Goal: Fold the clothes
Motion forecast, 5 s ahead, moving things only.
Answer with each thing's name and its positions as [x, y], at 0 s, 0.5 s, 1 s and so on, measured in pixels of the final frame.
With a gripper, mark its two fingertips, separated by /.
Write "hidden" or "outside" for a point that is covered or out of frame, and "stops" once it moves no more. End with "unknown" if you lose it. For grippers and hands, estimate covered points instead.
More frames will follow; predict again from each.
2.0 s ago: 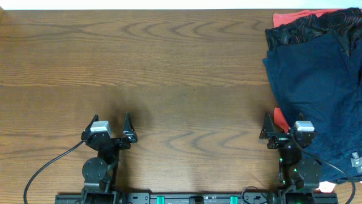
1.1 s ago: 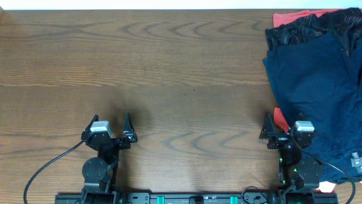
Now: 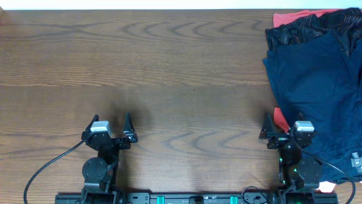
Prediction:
navy blue shorts: [321, 99] [321, 99] [321, 99] [321, 99] [321, 99] [320, 97] [300, 93] [258, 92] [244, 91] stops
robot's left gripper: [98, 116]/[128, 114] [100, 119]/[129, 117] [99, 116]/[129, 114] [101, 117]/[131, 114] [101, 116]/[131, 113] [101, 116]/[131, 113] [101, 116]/[131, 113] [101, 115]/[131, 112] [102, 115]/[131, 110] [132, 123]/[157, 116] [157, 134]/[182, 129]
robot's right gripper: [267, 113]/[298, 113] [264, 113]/[295, 113] [266, 95]/[296, 97] [277, 91]/[293, 93] [284, 96]/[289, 96] [280, 82]/[280, 82] [221, 77]/[221, 77] [175, 79]/[181, 77] [232, 84]/[259, 87] [286, 100]/[313, 114] [285, 102]/[313, 116]

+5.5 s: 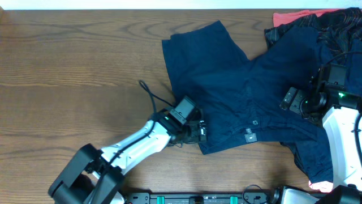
navy blue shorts: [244, 91] [243, 91] [234, 92] [202, 90] [173, 89] [171, 89] [170, 89] [160, 89] [152, 91] [152, 91] [159, 90]
robot's left gripper: [183, 138]/[208, 135] [207, 142]/[215, 140] [179, 134]/[180, 134] [122, 104]/[123, 104] [102, 124]/[120, 105] [142, 139]/[162, 124] [167, 144]/[182, 133] [129, 136]/[130, 136] [127, 153]/[139, 139] [143, 157]/[158, 146] [152, 166]/[171, 151]
robot's right gripper: [285, 102]/[313, 116] [285, 103]/[312, 117] [285, 103]/[312, 117] [285, 104]/[312, 118] [278, 104]/[304, 116] [266, 102]/[292, 111] [265, 103]/[292, 111] [266, 104]/[289, 112] [242, 106]/[265, 111] [238, 100]/[244, 102] [242, 100]/[242, 100]

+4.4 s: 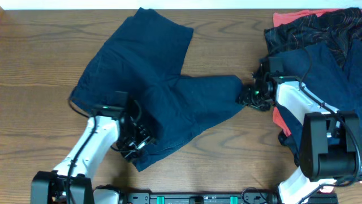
navy blue shorts: [152, 91] [158, 90] [163, 90] [163, 90] [165, 91] [167, 90] [171, 89] [188, 88] [179, 80] [172, 78] [169, 78]
robot's left gripper: [141, 156]/[156, 144] [152, 164]/[169, 151] [162, 175]/[182, 156] [164, 174]/[179, 153] [163, 166]/[171, 155] [160, 158]/[160, 157] [156, 155]/[157, 154] [152, 142]/[153, 141] [126, 109]/[126, 108] [109, 92]/[111, 89] [108, 117]/[121, 96]
robot's right gripper: [237, 100]/[248, 104] [240, 100]/[240, 100] [254, 100]/[254, 100] [254, 102]/[254, 102] [256, 103]/[256, 103] [256, 105]/[256, 105] [269, 97]/[269, 97] [284, 81]/[284, 81] [244, 46]/[244, 46] [213, 29]/[215, 29] [205, 57]/[226, 57]

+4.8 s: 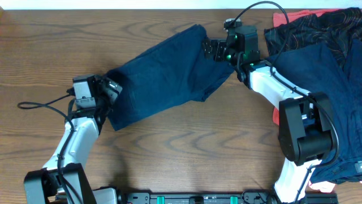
navy blue shorts: [169, 78] [169, 78] [169, 78] [168, 79] [164, 87] [156, 99] [154, 109] [166, 112] [176, 112] stops
robot's left gripper: [103, 103]/[116, 83] [109, 121]/[123, 100] [104, 119]/[119, 100] [114, 108]/[120, 101] [120, 121]/[120, 120] [110, 112]/[111, 112] [116, 105]/[116, 105] [133, 106]/[133, 106] [168, 95]/[169, 95] [180, 88]/[191, 86] [141, 86]/[154, 81]
robot's right gripper: [203, 43]/[224, 42] [216, 76]/[229, 75] [224, 81]/[239, 81] [229, 74]/[246, 74] [220, 75]/[220, 75] [171, 112]/[171, 112] [143, 138]/[143, 137] [202, 96]/[204, 95] [219, 114]/[220, 113] [227, 118]/[229, 117] [213, 99]/[216, 98]

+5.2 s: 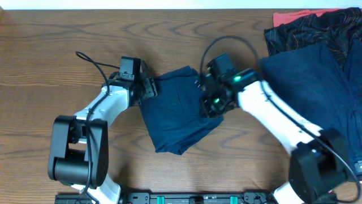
navy blue shorts: [178, 109] [176, 116] [180, 114] [184, 111] [182, 109] [116, 94] [92, 93] stops
robot's left gripper: [139, 94]/[155, 89] [136, 119]/[143, 116] [135, 113]/[158, 105] [142, 103]/[164, 97] [162, 104]/[163, 104] [82, 98]/[83, 97] [69, 107]/[80, 88] [121, 105]/[146, 97] [114, 125]/[143, 119] [96, 133]/[128, 130] [95, 134]/[127, 131]
robot's right gripper: [201, 115]/[204, 113] [194, 124]/[199, 122] [204, 91]/[216, 87] [207, 81]/[223, 76] [210, 84]/[225, 79] [230, 80]/[245, 77] [243, 75]/[260, 76] [253, 80]/[280, 86] [262, 84]/[291, 91] [264, 106]/[294, 110] [261, 129]/[290, 133]

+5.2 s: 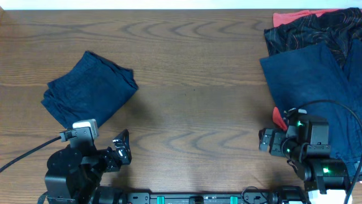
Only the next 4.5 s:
robot's left gripper: [95, 134]/[127, 131] [95, 134]/[127, 131] [95, 135]/[127, 131] [95, 135]/[127, 131] [95, 135]/[127, 131] [89, 142]/[121, 138] [91, 123]/[122, 119] [96, 116]/[126, 114] stops
robot's right gripper: [261, 132]/[290, 137] [261, 121]/[292, 121] [255, 115]/[286, 109] stops

